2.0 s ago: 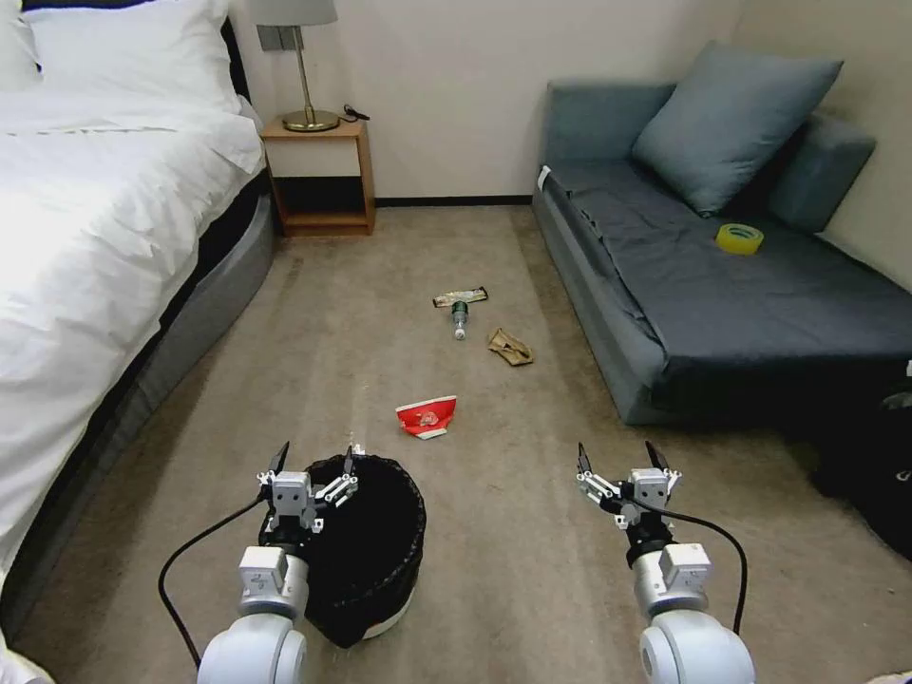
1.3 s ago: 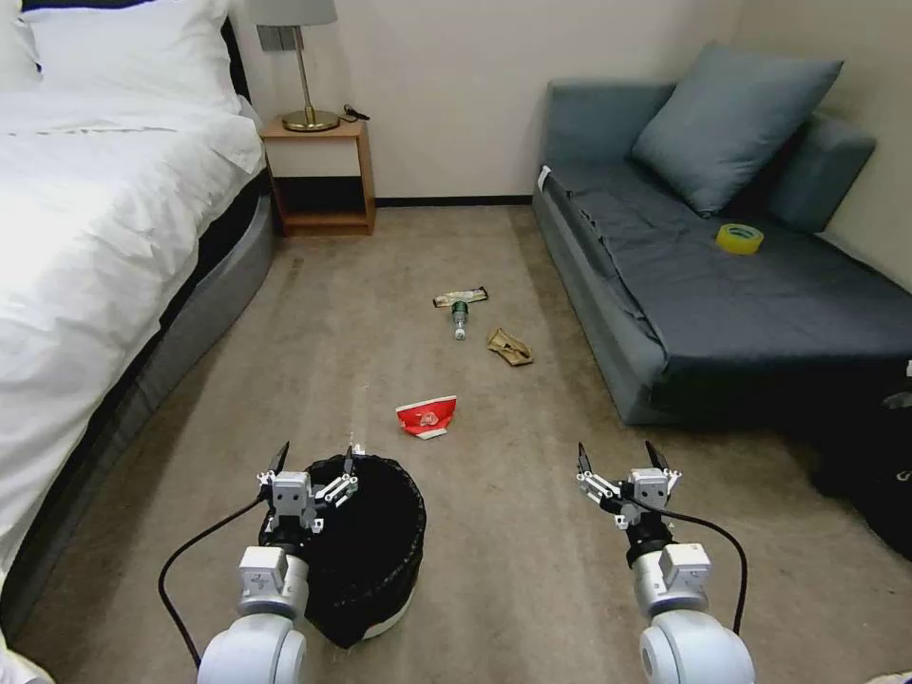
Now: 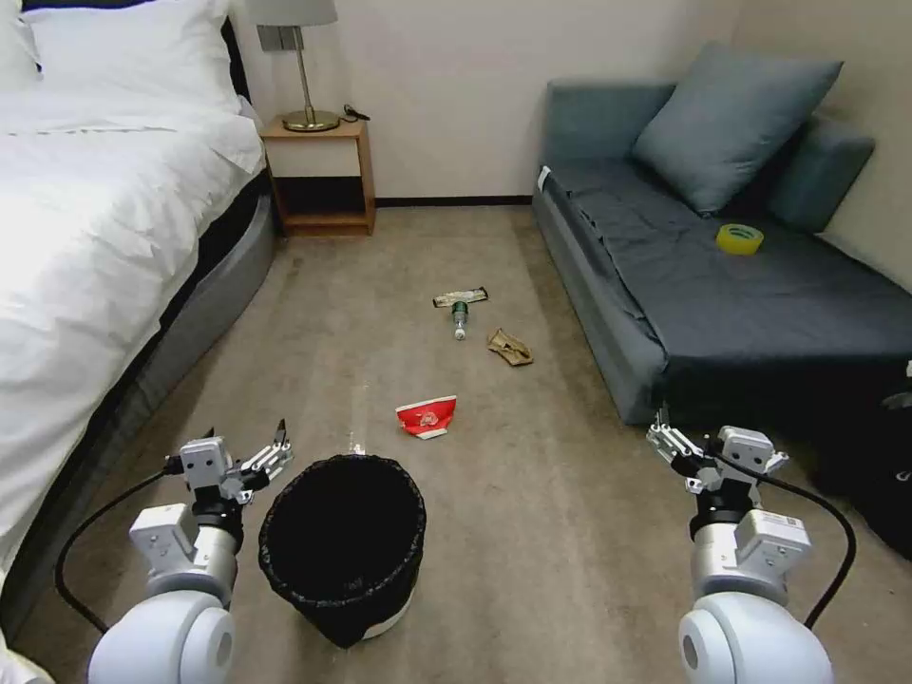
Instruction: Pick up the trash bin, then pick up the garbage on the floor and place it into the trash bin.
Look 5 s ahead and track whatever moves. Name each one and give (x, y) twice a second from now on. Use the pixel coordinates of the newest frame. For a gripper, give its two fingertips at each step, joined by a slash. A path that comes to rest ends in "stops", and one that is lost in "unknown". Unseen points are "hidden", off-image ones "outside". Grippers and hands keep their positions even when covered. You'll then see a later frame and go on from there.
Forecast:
trash bin with black liner: (343, 549) (343, 549) (343, 549) (344, 549) (349, 550) (324, 529) (281, 493) (271, 504) (262, 499) stops
red and white snack bag: (428, 418) (428, 418) (428, 418) (429, 418) (430, 418) (429, 418) (428, 418) (428, 418) (426, 449) (423, 509) (419, 573)
crumpled brown paper bag: (510, 348) (510, 348) (510, 348) (512, 348) (513, 348) (512, 348) (510, 348) (510, 348) (514, 371) (520, 410) (527, 449)
plastic bottle with green label: (460, 318) (460, 318) (460, 318) (462, 318) (463, 319) (462, 319) (460, 318) (460, 319) (462, 338) (463, 371) (463, 405)
yellow snack wrapper: (460, 296) (460, 296) (460, 296) (462, 297) (463, 297) (462, 297) (460, 296) (460, 298) (462, 313) (463, 342) (463, 371)
robot's left gripper: (211, 445)/(284, 432) (224, 501)/(292, 483) (249, 549)/(311, 531) (274, 551)/(308, 539) (287, 550)/(291, 548) (251, 526)/(253, 525) (200, 489)/(202, 489) (190, 502)/(192, 501) (178, 499)/(181, 498) stops
robot's right gripper: (751, 421)/(666, 403) (748, 418)/(665, 401) (745, 417)/(663, 400) (747, 416)/(665, 399) (750, 415)/(667, 398) (752, 413)/(671, 394) (748, 406)/(667, 387) (720, 403)/(640, 392) (717, 402)/(637, 392) (713, 400)/(634, 390) (690, 374)/(612, 374)

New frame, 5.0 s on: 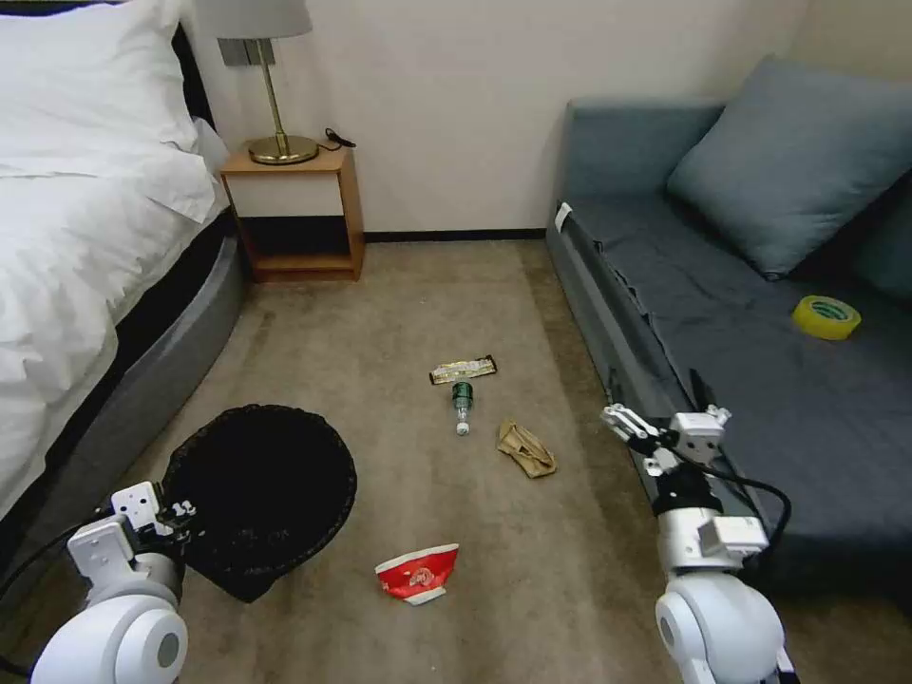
trash bin with black liner: (259, 500) (265, 504) (252, 513) (247, 512) (241, 507) (232, 510) (232, 510) (233, 510) (234, 512) (237, 513) (247, 514)
red and white snack bag: (419, 573) (419, 567) (419, 567) (419, 567) (419, 567) (419, 567) (417, 567) (417, 562) (426, 536) (416, 507) (330, 463)
robot's left gripper: (179, 499)/(181, 498) (184, 502)/(186, 501) (171, 511)/(173, 510) (162, 511)/(165, 510) (155, 510)/(157, 509) (146, 514)/(148, 513) (143, 514)/(145, 513) (145, 515)/(147, 514) (147, 516)/(149, 514) (158, 517)/(161, 516) (173, 515)/(175, 514)
robot's right gripper: (690, 374)/(612, 374) (528, 427)/(479, 466) (439, 493)/(409, 546) (438, 505)/(422, 563) (446, 526)/(439, 581) (431, 532)/(428, 586) (443, 525)/(440, 572) (437, 546)/(437, 565) (439, 550)/(439, 550) (461, 481)/(461, 482) (368, 423)/(368, 423)

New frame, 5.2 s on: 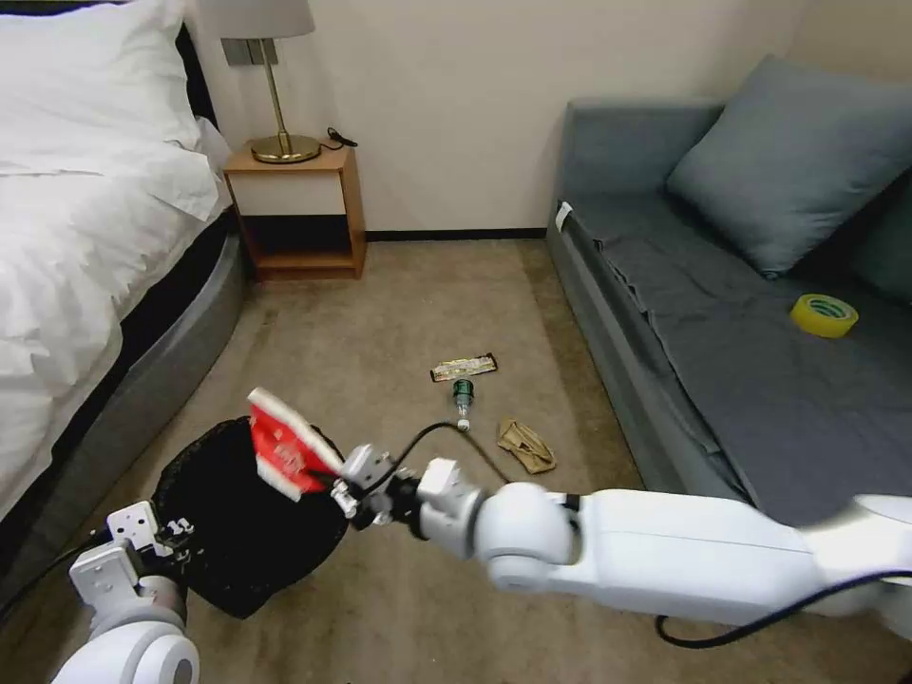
trash bin with black liner: (251, 514) (251, 512) (252, 509) (252, 506) (248, 504) (248, 504) (247, 505) (245, 508) (240, 514) (235, 519) (231, 522)
red and white snack bag: (295, 446) (255, 474) (252, 503) (249, 532) (247, 530) (247, 530) (247, 531) (245, 534) (240, 541) (235, 547) (231, 549)
crumpled brown paper bag: (527, 446) (527, 446) (527, 446) (527, 446) (527, 450) (529, 469) (535, 506) (536, 517) stops
plastic bottle with green label: (463, 402) (463, 402) (463, 402) (463, 402) (463, 405) (462, 422) (463, 453) (463, 462) stops
yellow snack wrapper: (463, 368) (463, 368) (463, 368) (463, 368) (463, 370) (462, 383) (463, 409) (463, 416) stops
robot's left gripper: (172, 515)/(174, 514) (170, 513)/(172, 512) (172, 510)/(174, 510) (170, 509)/(171, 508) (165, 509)/(167, 508) (164, 510)/(165, 509) (165, 509)/(167, 508) (163, 514)/(165, 513) (159, 522)/(161, 522) (155, 527)/(157, 526) (148, 530)/(150, 529)
robot's right gripper: (320, 468)/(320, 469) (275, 496)/(271, 502) (336, 408)/(303, 443) (607, 295)/(530, 317) (666, 386)/(580, 389) (644, 384)/(563, 391) (627, 386)/(550, 395) (577, 389)/(521, 410) (554, 457)/(514, 482) (557, 490)/(522, 518) (566, 502)/(542, 523)

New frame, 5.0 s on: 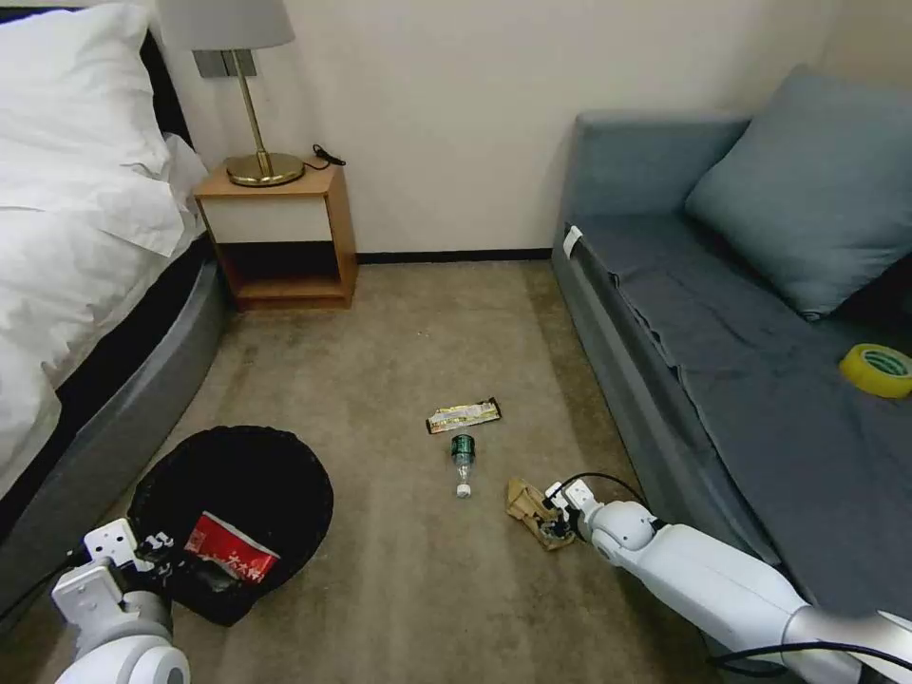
trash bin with black liner: (231, 522) (231, 520) (231, 519) (237, 517) (243, 515) (247, 514) (248, 513) (244, 509) stops
crumpled brown paper bag: (540, 514) (540, 512) (523, 490) (412, 491) (302, 491) (242, 502) (258, 527) (255, 524) stops
plastic bottle with green label: (463, 462) (463, 462) (463, 462) (463, 462) (463, 462) (463, 462) (463, 462) (463, 462) (463, 471) (464, 490) (466, 534)
yellow snack wrapper: (463, 416) (463, 416) (463, 416) (463, 416) (463, 416) (463, 416) (463, 416) (463, 416) (463, 423) (464, 438) (466, 472)
robot's left gripper: (148, 530)/(150, 529) (148, 528)/(150, 527) (150, 526)/(152, 525) (163, 522)/(165, 522) (164, 522)/(166, 521) (166, 521)/(168, 520) (165, 519)/(167, 518) (160, 515)/(162, 514) stops
robot's right gripper: (566, 502)/(542, 523) (552, 512)/(547, 517) (527, 475)/(527, 475) (372, 424)/(372, 424) (268, 497)/(267, 498) (286, 481)/(255, 510) (370, 371)/(310, 405) (627, 285)/(547, 302) (633, 381)/(552, 393) (621, 383)/(543, 396) (609, 382)/(534, 398)

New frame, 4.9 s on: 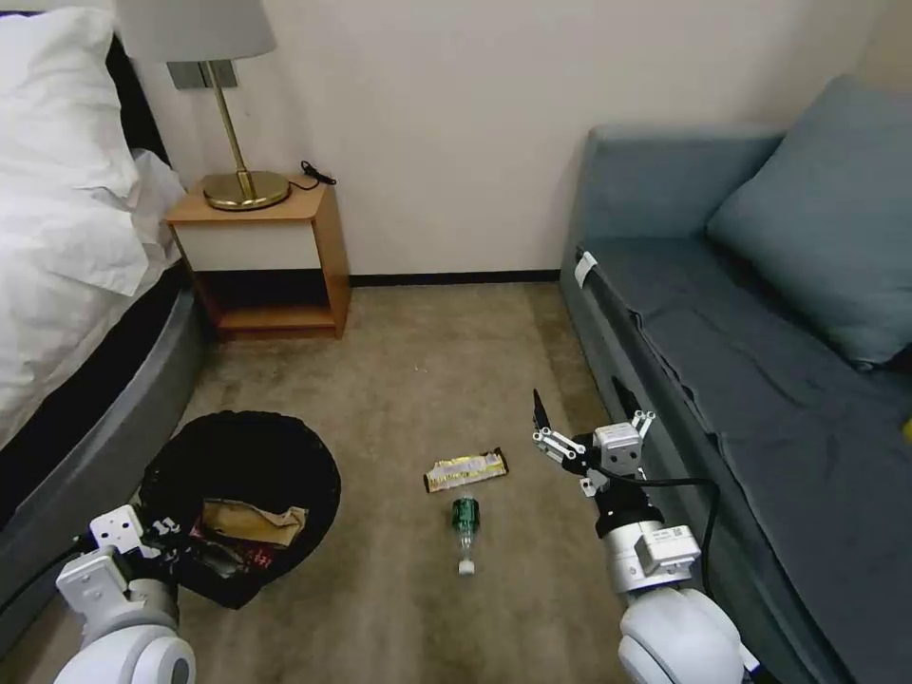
plastic bottle with green label: (466, 532) (466, 546) (466, 546) (466, 546) (466, 546) (466, 546) hidden hidden hidden (376, 458) (269, 474)
robot's right gripper: (614, 382)/(538, 397) (596, 386)/(524, 403) (561, 395)/(495, 414) (534, 467)/(477, 481) (484, 490)/(434, 507) (490, 504)/(446, 524) (499, 514)/(457, 533) (492, 517)/(465, 530) (475, 514)/(466, 518) (384, 390)/(373, 394) (256, 446)/(242, 453)

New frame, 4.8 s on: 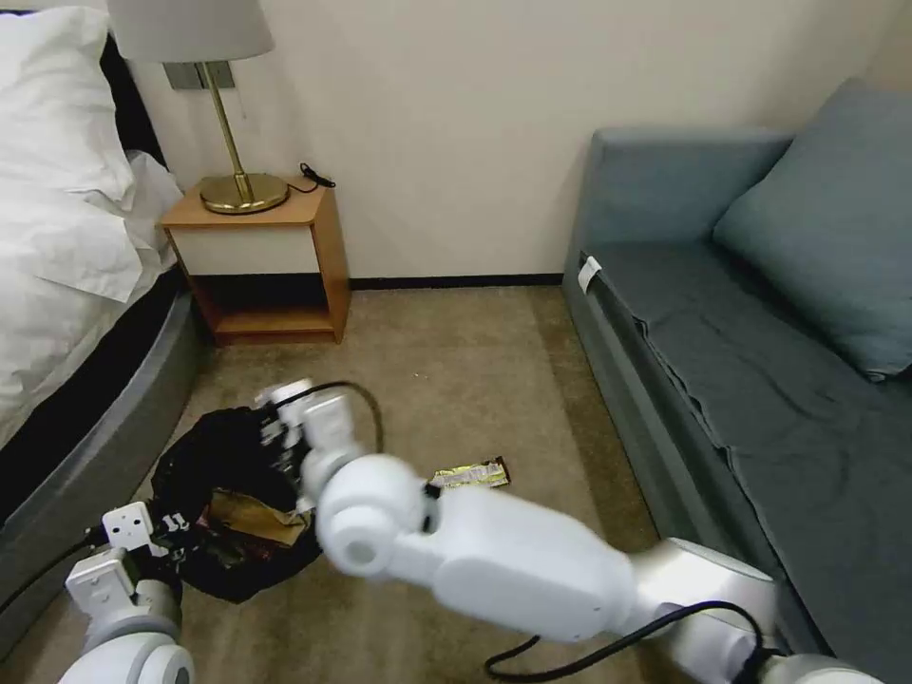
plastic bottle with green label: (285, 456) (245, 502) (252, 516) stops
yellow snack wrapper: (466, 480) (466, 480) (466, 480) (466, 480) (466, 480) (466, 483) (466, 495) (467, 504) (467, 513) stops
robot's right gripper: (289, 410)/(276, 416) (260, 473)/(240, 485) (285, 456)/(227, 489) (369, 322)/(298, 343) (630, 326)/(550, 330) (642, 378)/(563, 376) (641, 375)/(562, 374) (637, 376)/(559, 375) (624, 374)/(549, 376) (560, 354)/(500, 376) (508, 410)/(479, 452)

